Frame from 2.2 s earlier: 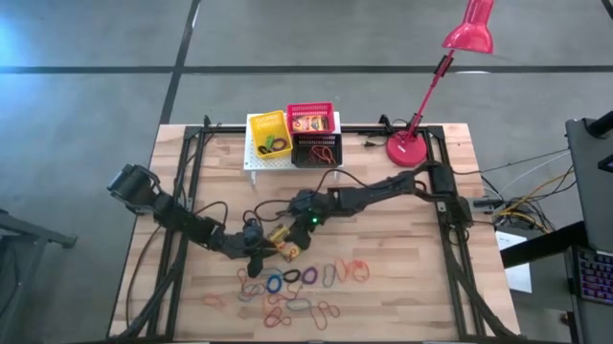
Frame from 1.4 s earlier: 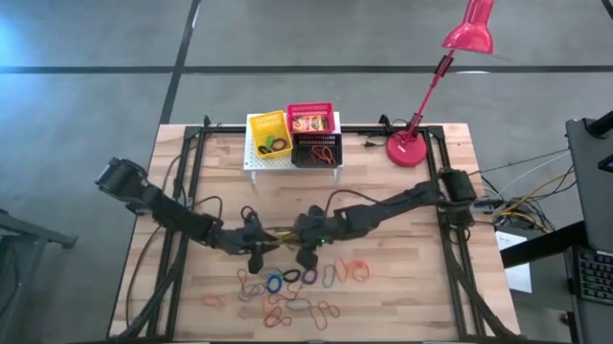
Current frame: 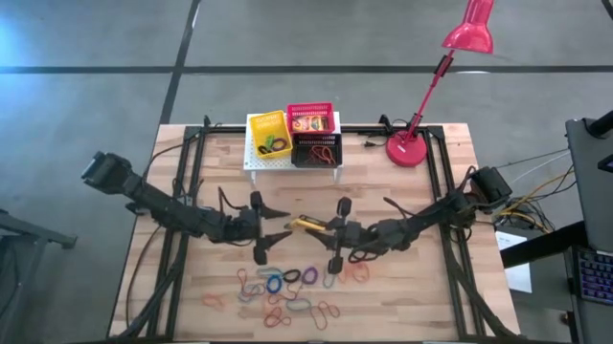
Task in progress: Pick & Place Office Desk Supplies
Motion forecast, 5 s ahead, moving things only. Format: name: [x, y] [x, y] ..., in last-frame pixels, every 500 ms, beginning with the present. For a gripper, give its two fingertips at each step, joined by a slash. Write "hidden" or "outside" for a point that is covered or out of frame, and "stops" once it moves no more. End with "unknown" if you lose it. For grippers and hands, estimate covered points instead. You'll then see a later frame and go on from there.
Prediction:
yellow crayon box: [306, 225] [306, 224] [303, 229] [300, 235] [300, 234] [304, 216] [314, 139] [308, 110] [307, 116] stops
robot's left gripper: [290, 215]/[292, 233] [292, 225]/[293, 227] [283, 232]/[284, 235] [279, 235]/[280, 238] [279, 235]/[280, 238] [278, 231]/[279, 242] stops
robot's right gripper: [306, 230]/[307, 227] [305, 231]/[306, 227] [324, 235]/[327, 220] [305, 245]/[306, 227] [300, 237]/[301, 234] [313, 227]/[314, 226] [322, 133]/[323, 133] [313, 114]/[314, 113] [309, 120]/[310, 120] [315, 118]/[320, 113] [318, 110]/[323, 105]

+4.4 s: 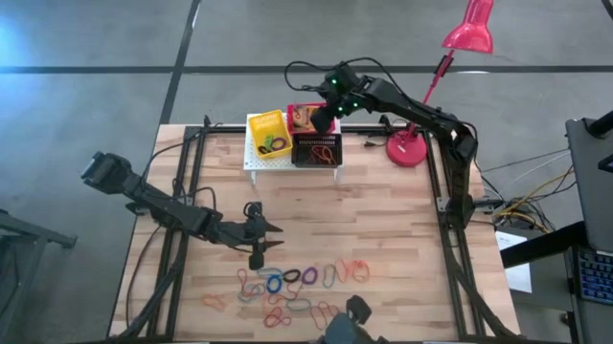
orange rubber band: [360, 271] [360, 271] [360, 271] [360, 271] [360, 271] [360, 271] [360, 272] [358, 269] [354, 253] stops
orange rubber band: [355, 266] [355, 266] [355, 266] [355, 266] [355, 266] [355, 266] [355, 266] [354, 264] [349, 247] [345, 245] [344, 245]
robot's right gripper: [315, 118]/[320, 114] [316, 113]/[321, 108] [316, 112]/[320, 106] [317, 190]/[318, 186] [349, 250]/[350, 247] [355, 267]/[357, 256] [357, 269]/[357, 261] [355, 260]/[355, 260] [349, 246]/[350, 242] [353, 249]/[357, 238] [352, 253]/[352, 249]

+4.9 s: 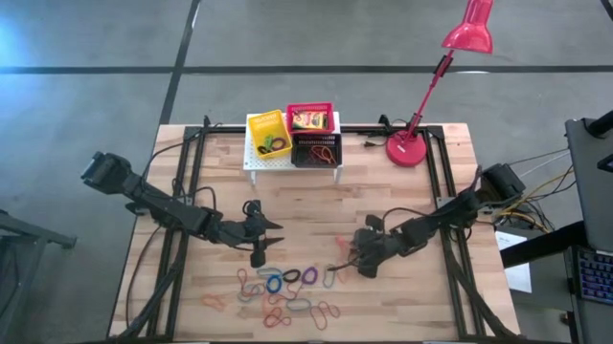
orange rubber band: [352, 252] [352, 257] [334, 242] [317, 154] [315, 149] [310, 150] stops
robot's right gripper: [352, 253]/[353, 247] [356, 257]/[356, 257] [330, 234]/[330, 234] [320, 147]/[320, 147] [318, 141]/[318, 141] [309, 139]/[312, 136] [317, 160]/[322, 151] [337, 218]/[339, 211] [342, 223]/[344, 218] [342, 228]/[343, 224] [348, 238]/[348, 235]

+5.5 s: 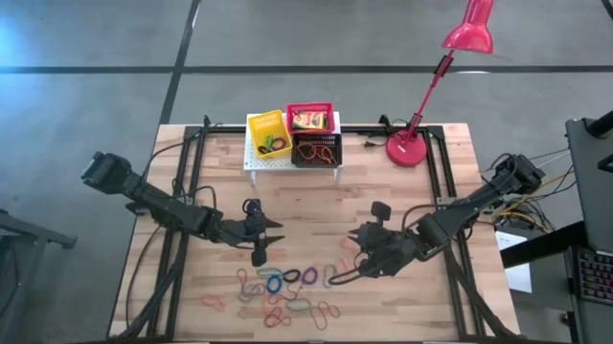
orange rubber band: [346, 243] [346, 243] [346, 243] [346, 243] [346, 243] [346, 243] [346, 243] [342, 243] [320, 230] [297, 173] [301, 147]
robot's right gripper: [349, 237]/[350, 234] [351, 248]/[352, 245] [359, 254]/[362, 245] [361, 258]/[363, 247] [366, 253]/[366, 250] [358, 247]/[358, 246] [352, 248]/[352, 240] [346, 251]/[346, 248] [314, 234]/[314, 234] [294, 169]/[294, 169] [302, 148]/[302, 148]

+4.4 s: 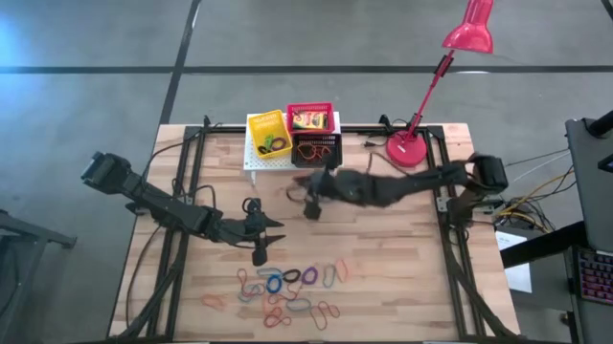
orange rubber band: [296, 180] [301, 147] [302, 148] stops
robot's right gripper: [293, 180]/[293, 180] [300, 149]/[300, 149] [305, 149]/[307, 146] [305, 147]/[311, 137] [315, 166]/[319, 155] [330, 212]/[333, 202] [345, 237]/[348, 229] [339, 270]/[338, 259] [338, 275]/[336, 266] [339, 270]/[339, 270] [339, 266]/[339, 265]

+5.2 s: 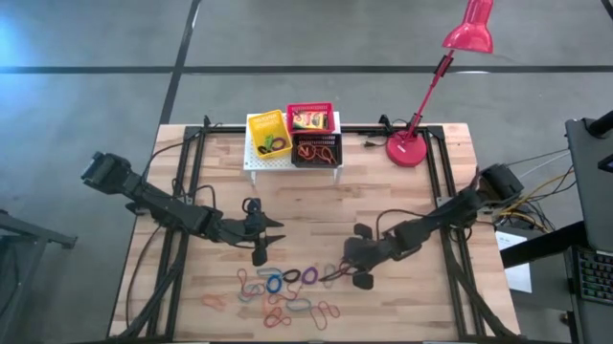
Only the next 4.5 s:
orange rubber band: [343, 270] [343, 270] [336, 261] [316, 216] [305, 163] [307, 151] stops
robot's right gripper: [343, 263]/[343, 261] [342, 265]/[342, 257] [335, 257]/[335, 257] [308, 217]/[308, 217] [311, 149]/[311, 148] [317, 146]/[317, 146] [317, 147]/[321, 141] [319, 148]/[325, 138] [316, 186]/[320, 176] [323, 209]/[326, 202]

